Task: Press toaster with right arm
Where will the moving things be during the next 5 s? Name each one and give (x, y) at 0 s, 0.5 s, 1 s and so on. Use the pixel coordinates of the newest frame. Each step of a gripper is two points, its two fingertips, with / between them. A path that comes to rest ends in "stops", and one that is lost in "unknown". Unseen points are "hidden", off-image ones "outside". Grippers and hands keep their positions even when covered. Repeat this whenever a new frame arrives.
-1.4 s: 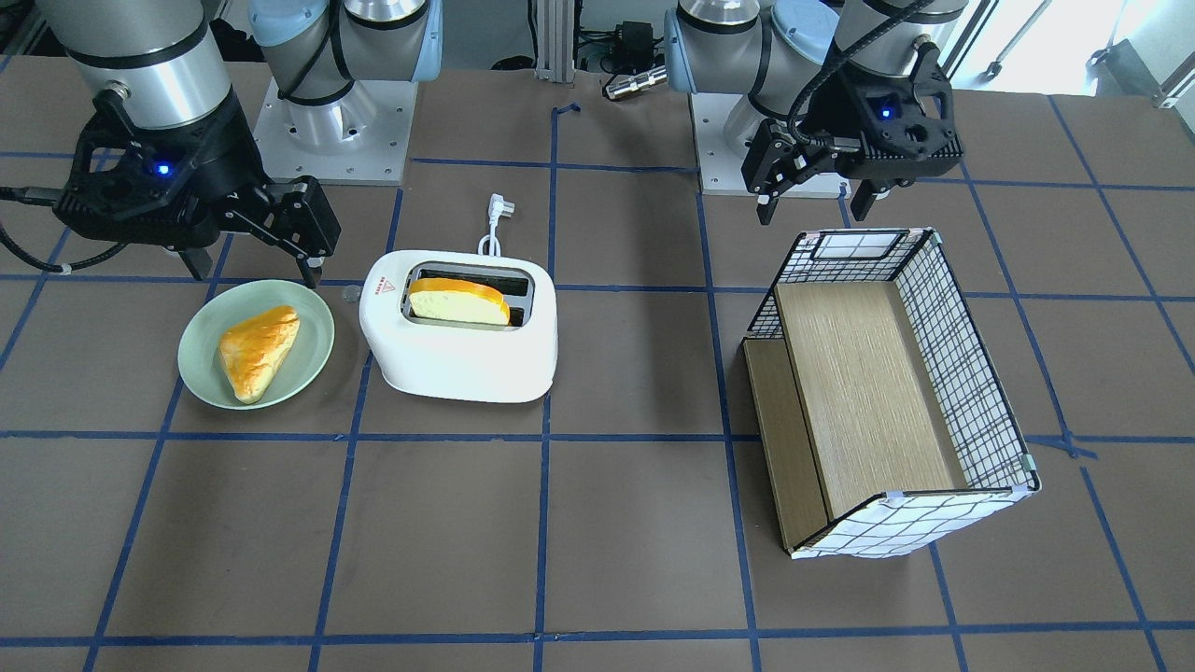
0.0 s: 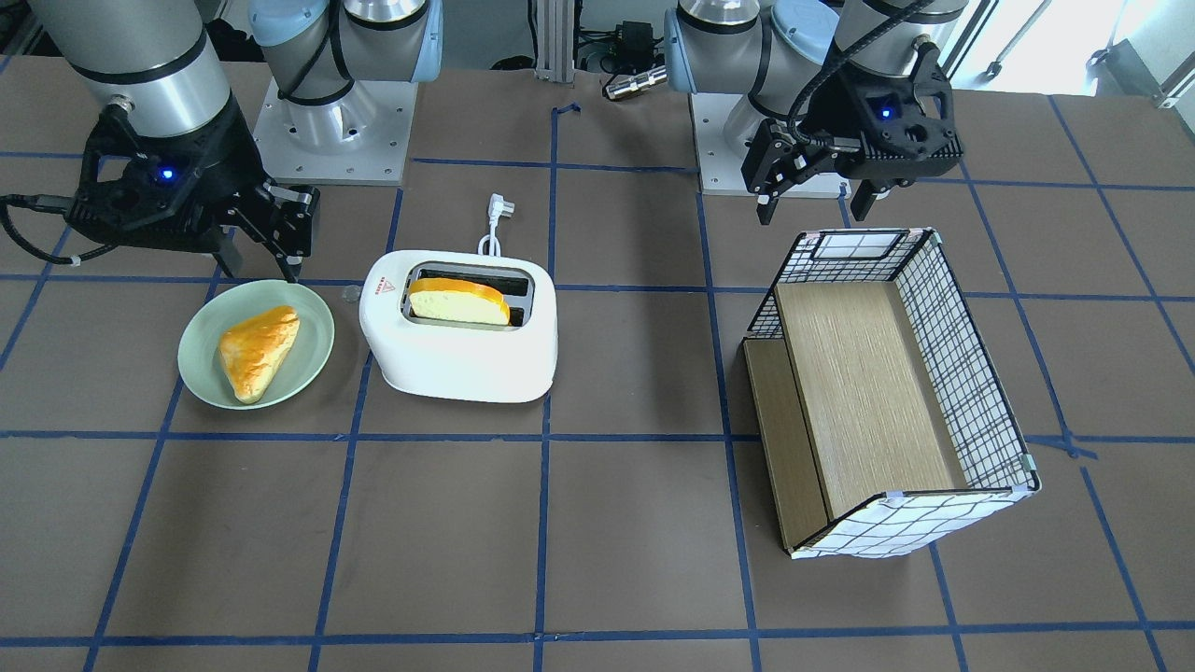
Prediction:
robot's right gripper: (303, 278)/(234, 272) (271, 263)/(269, 262) (315, 280)/(315, 280) (335, 288)/(335, 288) (347, 290)/(347, 290) (352, 296)/(352, 296) (356, 305)/(356, 305) (363, 313)/(363, 313) (364, 315)/(364, 315) (352, 312)/(351, 312) (305, 283)/(305, 283)

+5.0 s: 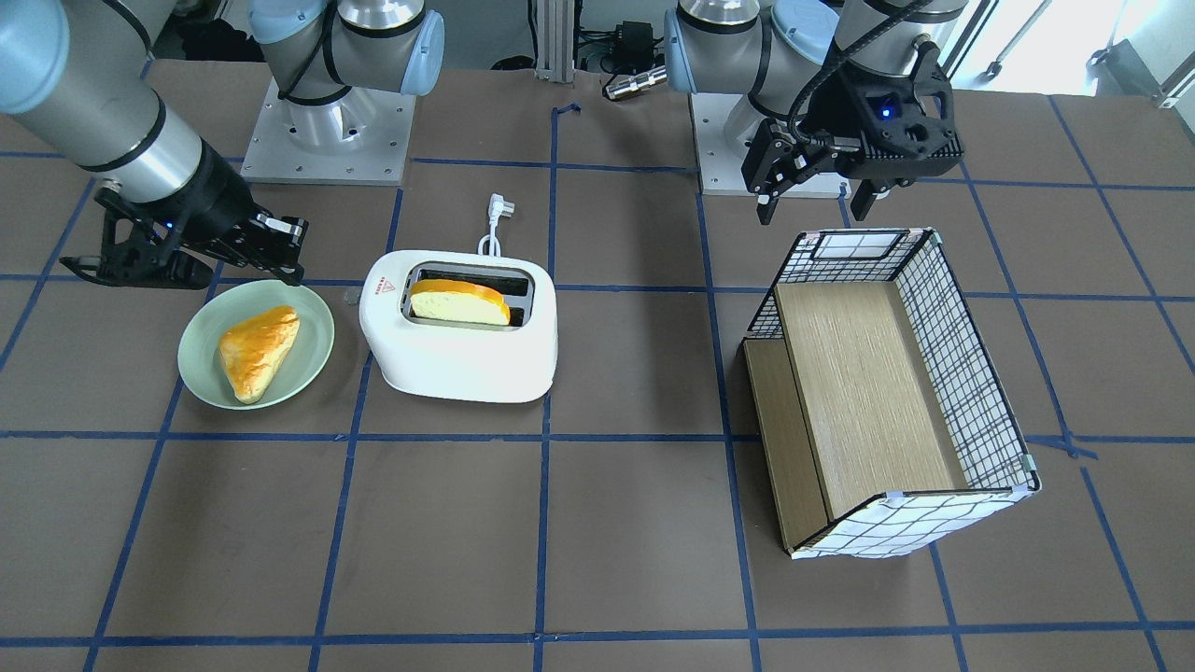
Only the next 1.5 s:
robot's right gripper: (300, 280)/(300, 280) (273, 243)/(272, 243) (276, 256)/(247, 250) (299, 276)/(201, 260)

